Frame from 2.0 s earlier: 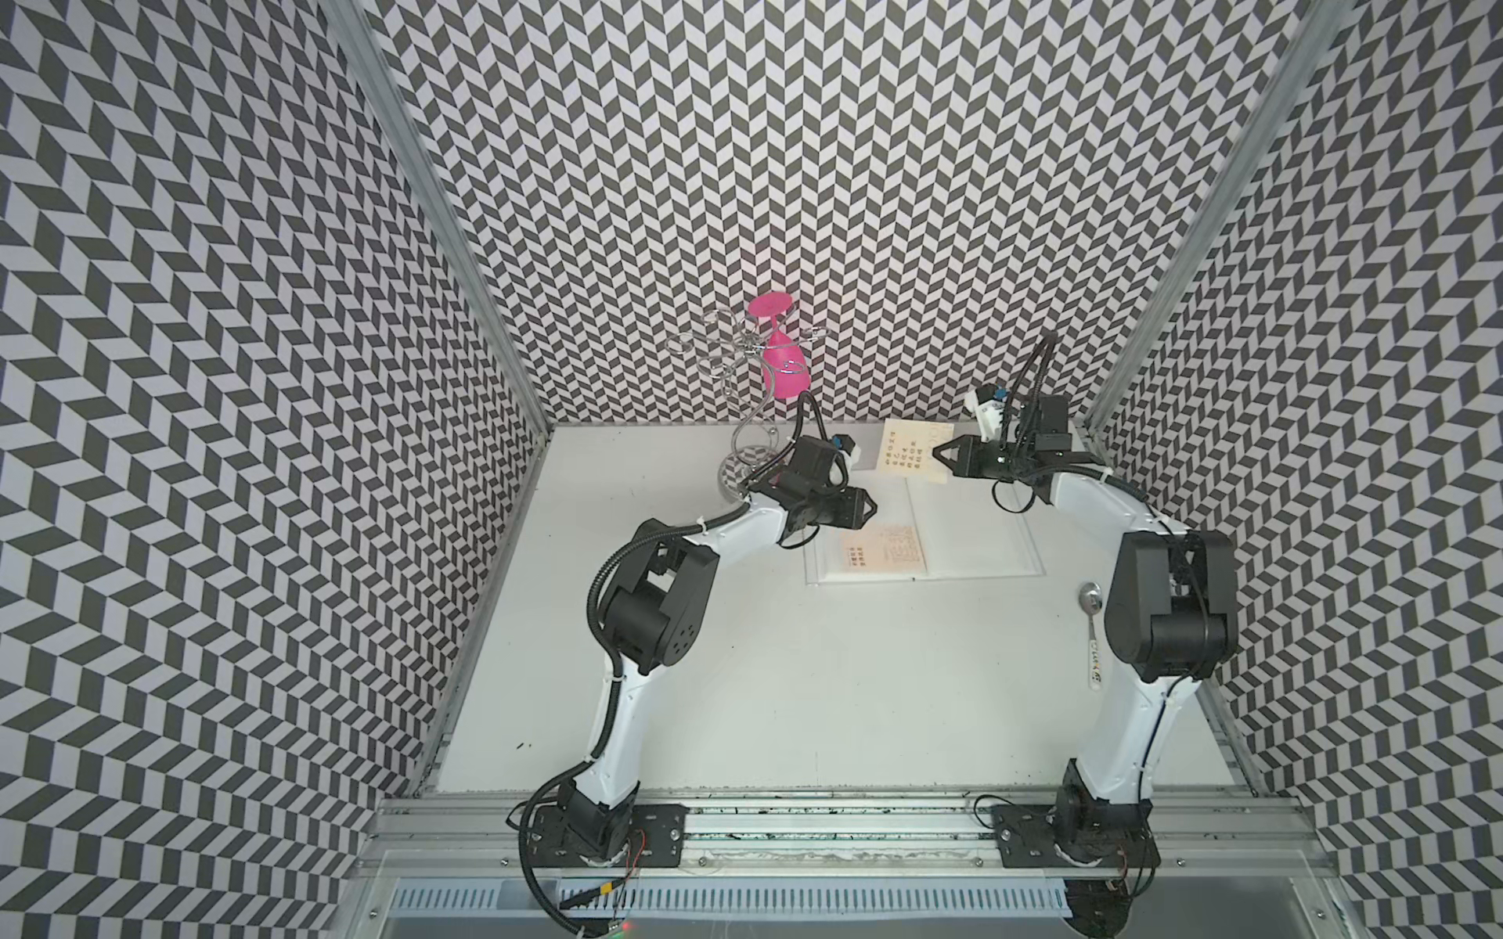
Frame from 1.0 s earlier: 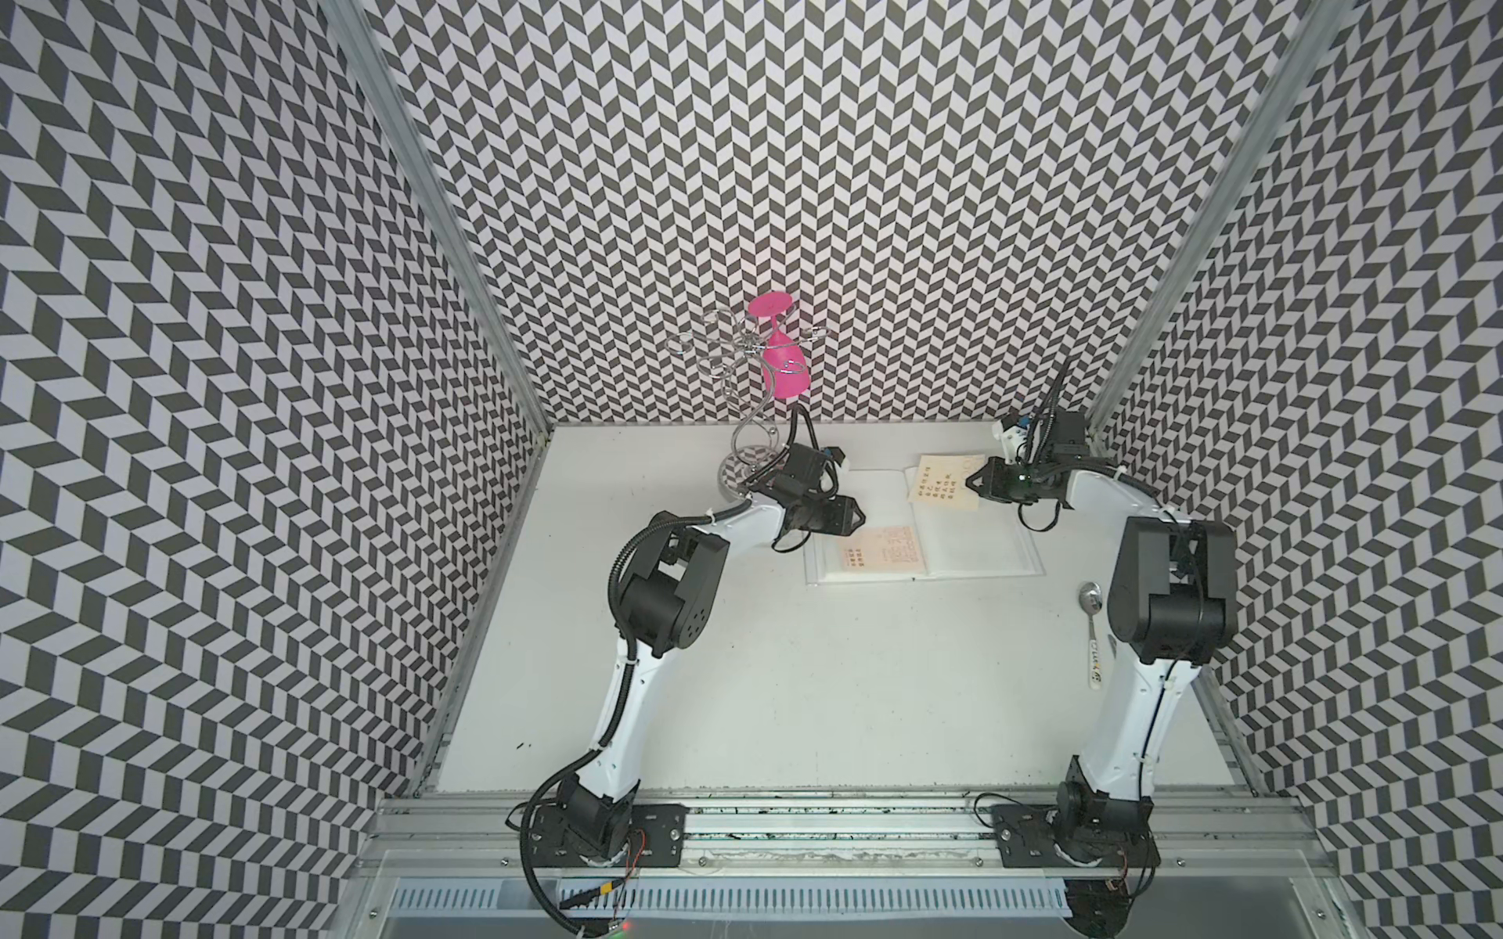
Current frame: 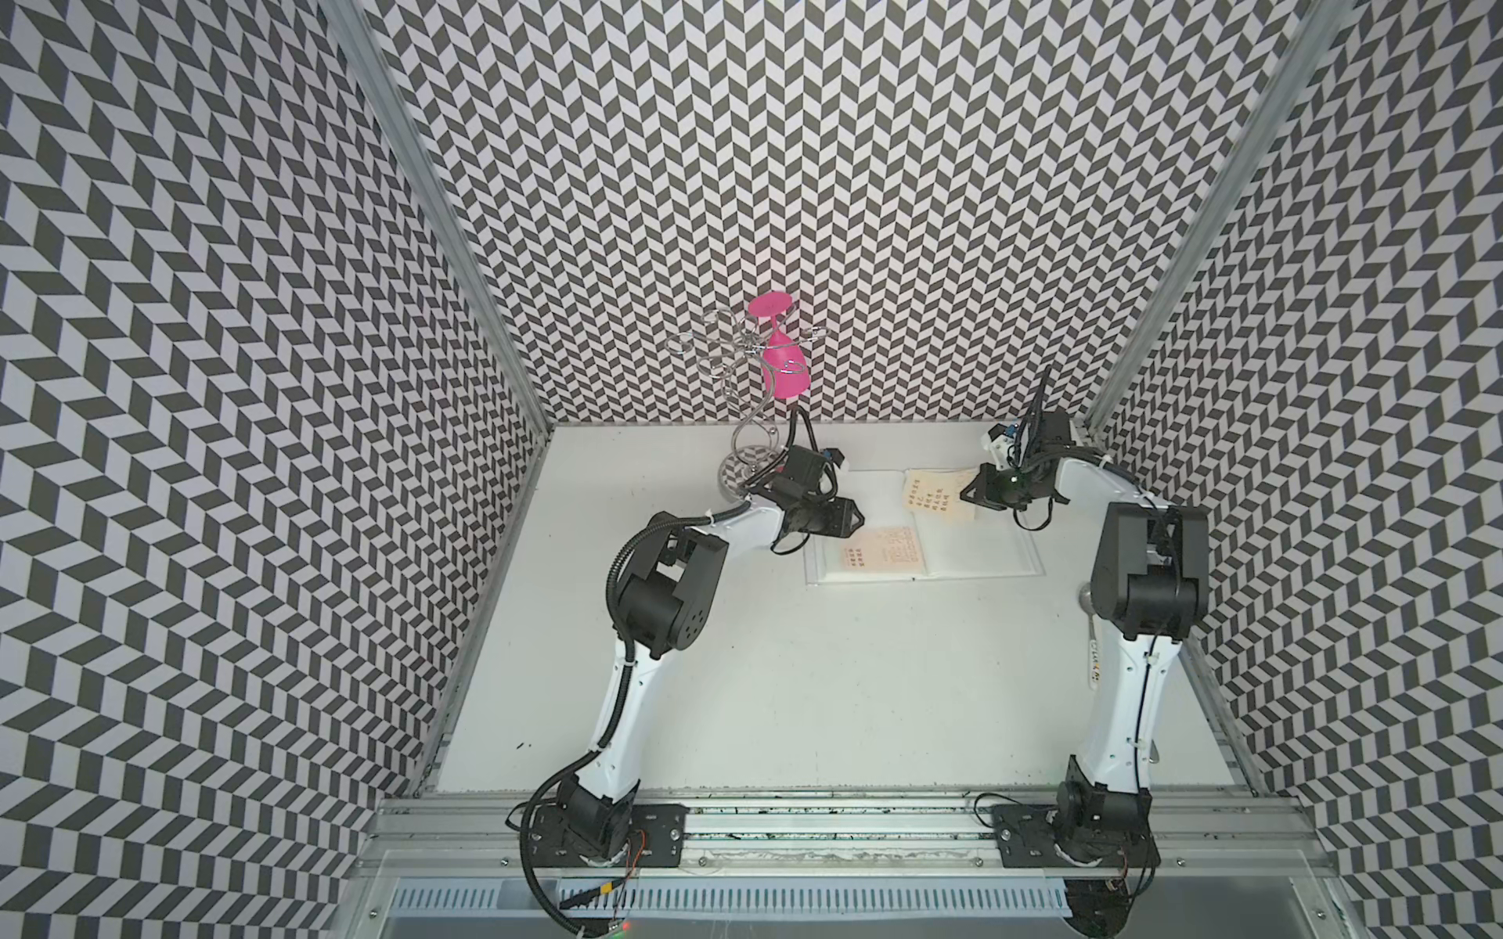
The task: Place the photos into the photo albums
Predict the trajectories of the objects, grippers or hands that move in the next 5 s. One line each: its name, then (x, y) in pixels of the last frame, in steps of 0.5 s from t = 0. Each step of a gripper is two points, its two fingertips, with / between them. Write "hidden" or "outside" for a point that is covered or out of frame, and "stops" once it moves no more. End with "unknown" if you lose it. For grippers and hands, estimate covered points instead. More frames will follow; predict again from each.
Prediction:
cream photo card with red print: (944, 495) (939, 498) (939, 498) (937, 498) (929, 496) (919, 495) (908, 495) stops
robot's right gripper: (963, 496)/(964, 496) (959, 503)/(960, 503) (958, 500)/(960, 501) (954, 501)/(955, 502) (943, 496)/(944, 496) (940, 497)/(941, 497) (928, 495)/(931, 495) (916, 494)/(927, 495) (926, 470)/(944, 471) (924, 479)/(943, 481) (922, 487)/(941, 489)

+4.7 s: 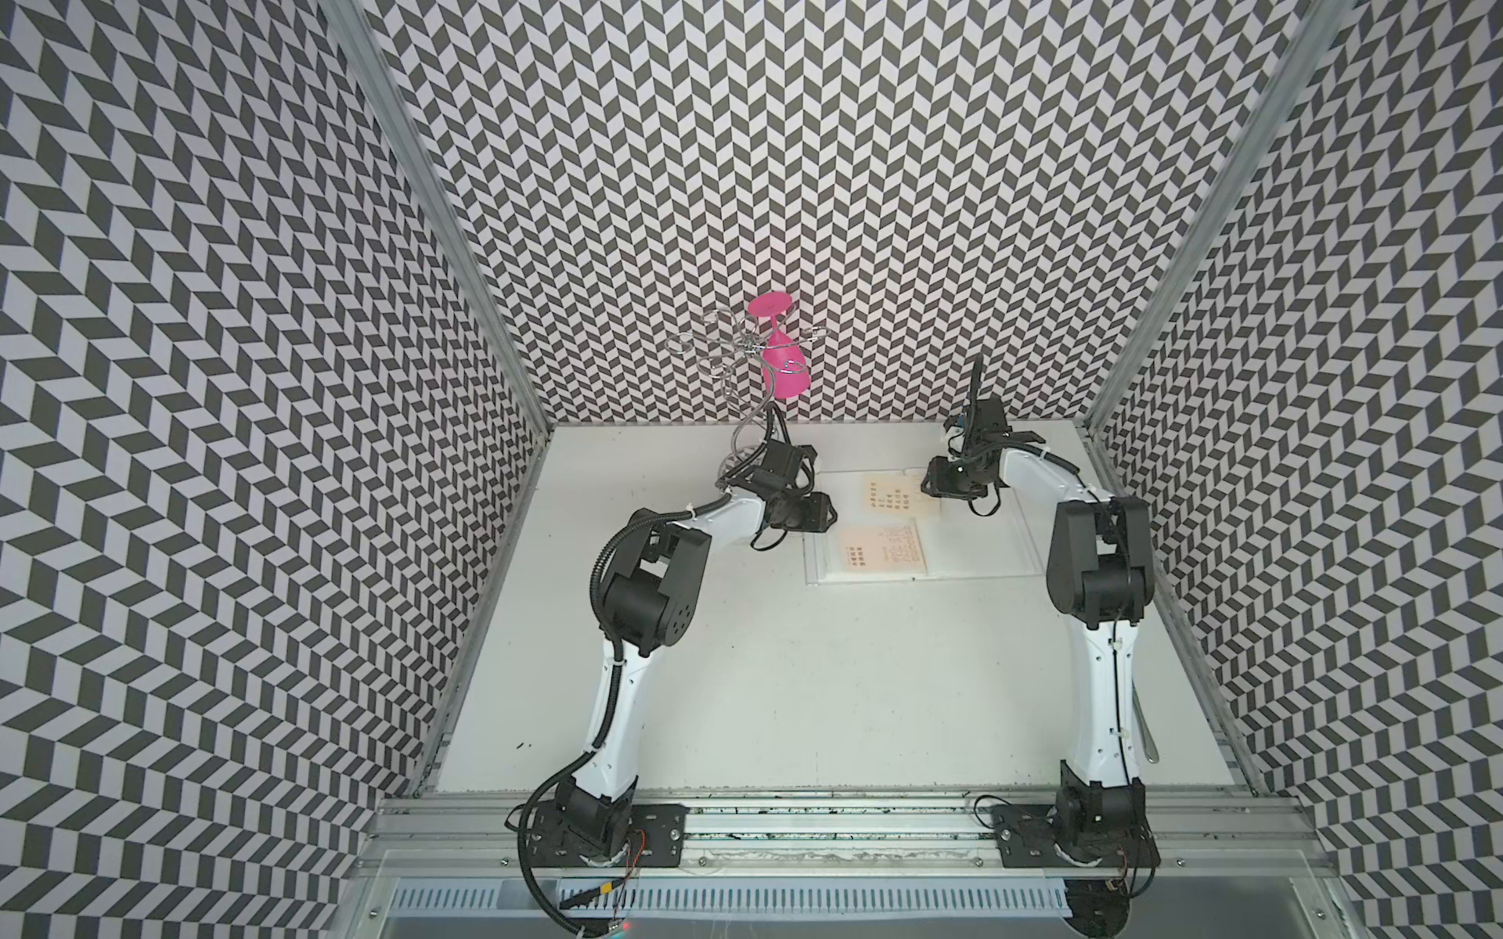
cream photo card with red print: (902, 495) (898, 496) (894, 497) (890, 498) (883, 498) (875, 498) stops
robot's left gripper: (817, 517)/(836, 518) (817, 517)/(836, 518) (817, 517)/(836, 518) (817, 517)/(836, 518) (818, 518)/(837, 518) (818, 518)/(837, 518) (818, 518)/(837, 518) (817, 516)/(836, 517) (825, 504)/(846, 507) (848, 524)/(869, 528) (851, 537)/(871, 541)
robot's right gripper: (923, 487)/(942, 489) (918, 486)/(936, 488) (903, 483)/(922, 484) (898, 484)/(917, 485) (891, 485)/(912, 485) (881, 487)/(903, 487) (873, 489)/(896, 489) (881, 480)/(903, 482) (952, 459)/(975, 465) (987, 501)/(1009, 511) (1022, 511)/(1043, 523)

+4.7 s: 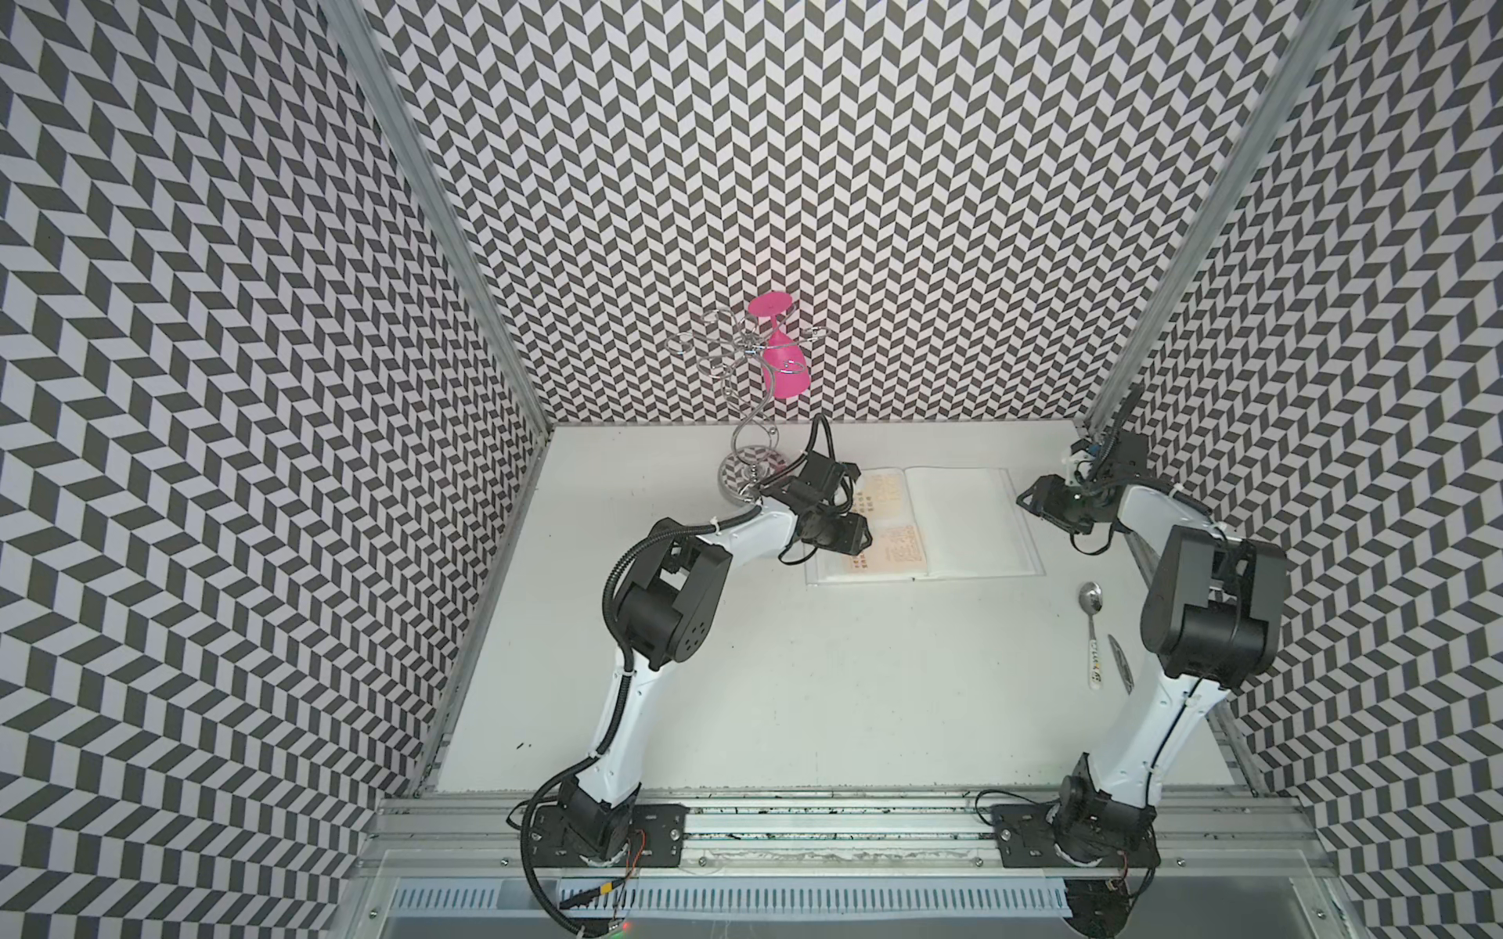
cream photo card with red print: (869, 498) (869, 498) (869, 498) (869, 498) (869, 498) (867, 499) (857, 505) (847, 510) stops
white photo album: (921, 526) (921, 526) (921, 526) (921, 526) (921, 526) (918, 526) (902, 537) (890, 548) stops
robot's left gripper: (851, 538)/(871, 542) (848, 535)/(868, 539) (845, 533)/(865, 537) (844, 533)/(864, 537) (846, 532)/(866, 536) (843, 535)/(862, 538) (826, 540)/(845, 542) (815, 559)/(834, 560) (772, 549)/(797, 548) stops
robot's right gripper: (1016, 500)/(1038, 512) (1024, 520)/(1045, 532) (1022, 525)/(1043, 537) (1016, 527)/(1036, 539) (1024, 535)/(1037, 546) (1025, 544)/(1040, 557) (1005, 561)/(1019, 573) (989, 595)/(1000, 609) stops

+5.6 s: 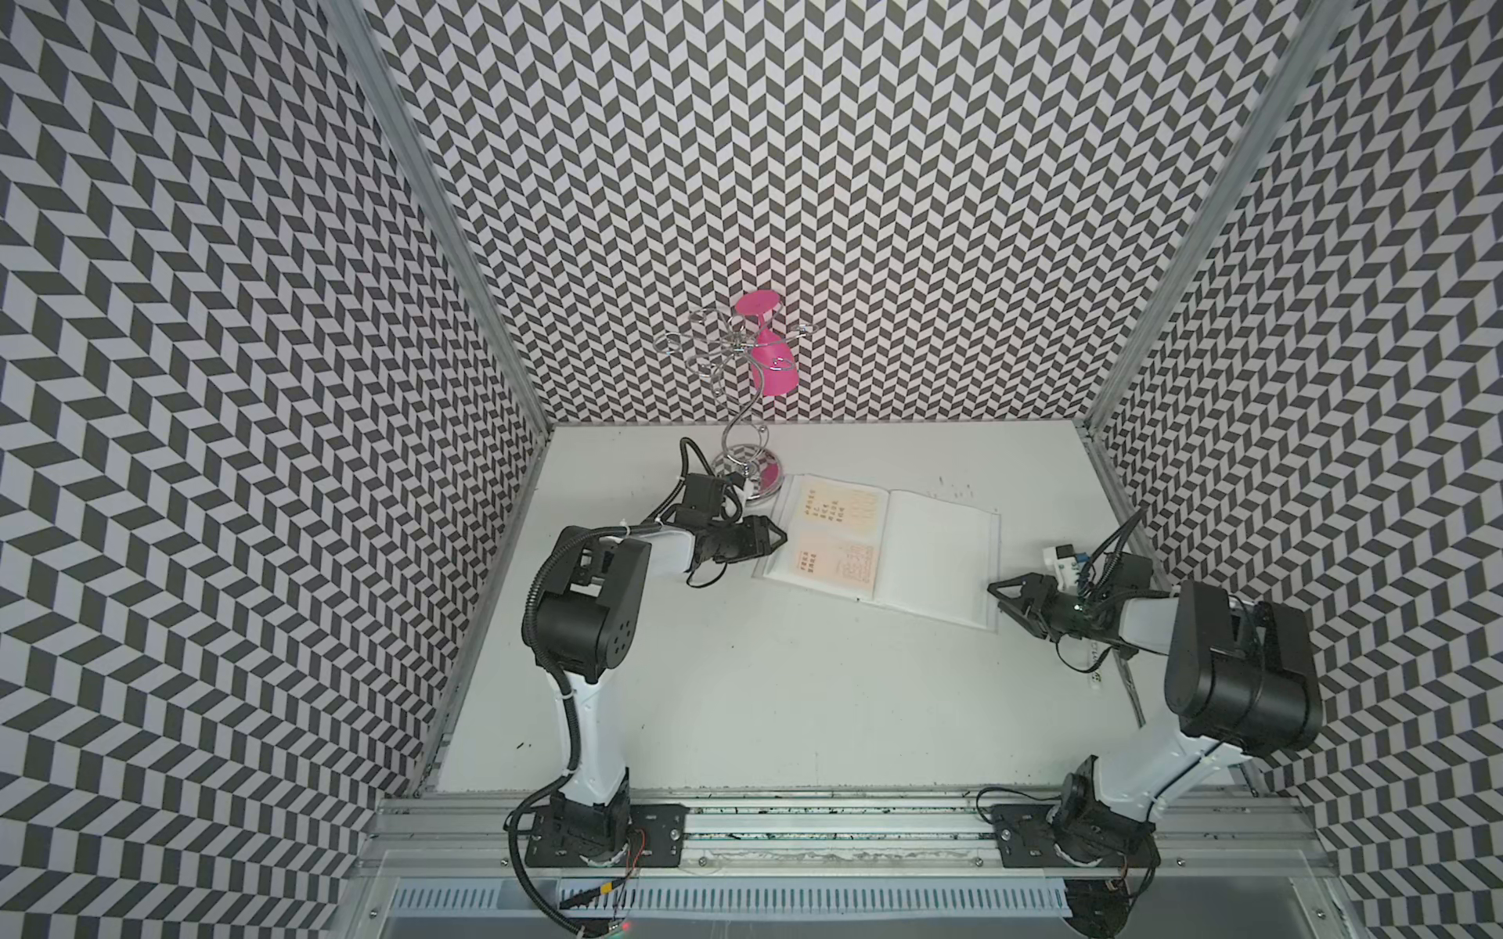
white photo album: (883, 549) (905, 559) (914, 563) (914, 563) (914, 563) (914, 563) (914, 563) (913, 561) (908, 558) (902, 555) (897, 552)
robot's left gripper: (769, 546)/(790, 541) (782, 566)/(800, 559) (795, 581)/(812, 572) (796, 581)/(812, 572) (795, 576)/(812, 567) (789, 559)/(809, 551) (794, 541)/(814, 534) (798, 541)/(815, 534) (806, 559)/(820, 549) (817, 569)/(826, 562) (810, 553)/(813, 551)
robot's right gripper: (986, 589)/(996, 604) (991, 591)/(1005, 607) (962, 575)/(984, 587) (997, 546)/(1034, 565) (952, 549)/(970, 553) (903, 575)/(921, 580) (897, 573)/(915, 578) (894, 571)/(912, 576) (891, 569)/(909, 573) (890, 569)/(907, 573) (894, 558)/(916, 562)

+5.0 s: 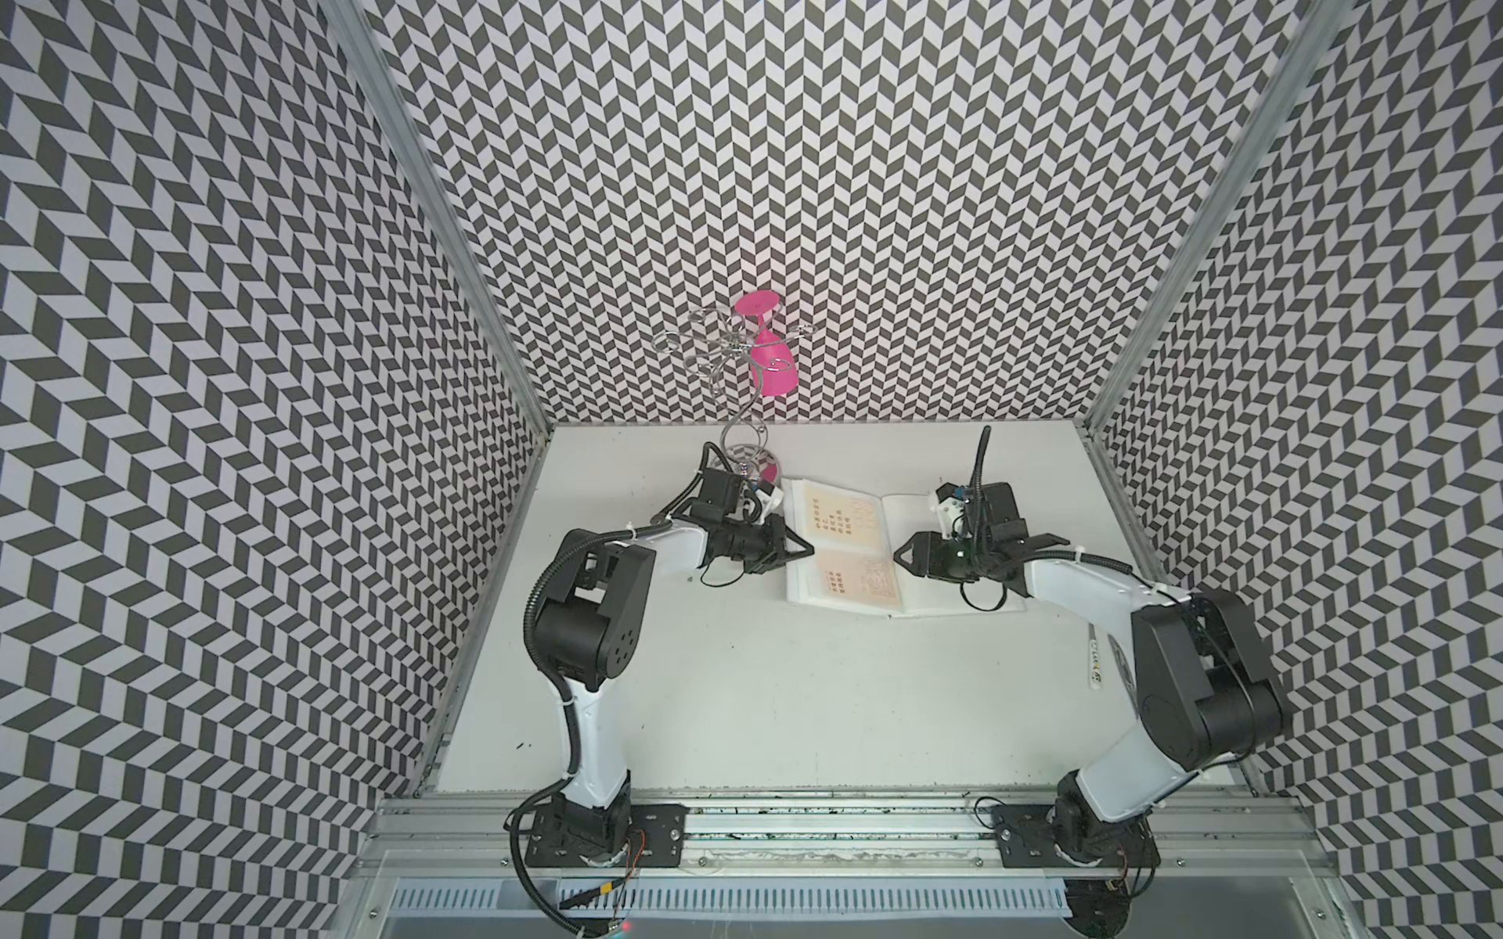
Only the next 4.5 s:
cream photo card with red print: (843, 519) (808, 519) hidden hidden hidden hidden hidden hidden hidden hidden
white photo album: (897, 552) (859, 555) (830, 567) (835, 585) (846, 605) (845, 615) (855, 610) stops
robot's left gripper: (810, 553)/(813, 551) (771, 555)/(775, 554) (733, 528)/(739, 527) (799, 537)/(804, 539) (829, 553)/(840, 556) (876, 599)/(908, 609) (782, 478)/(817, 481) (603, 543)/(642, 534) (627, 541)/(668, 546) (602, 539)/(659, 537)
robot's right gripper: (894, 558)/(916, 562) (906, 560)/(930, 563) (916, 593)/(941, 594) (917, 616)/(941, 617) (905, 641)/(926, 650) (911, 625)/(929, 635) (965, 543)/(996, 557) (1030, 545)/(1073, 558) (990, 543)/(1038, 542) (986, 539)/(1044, 539)

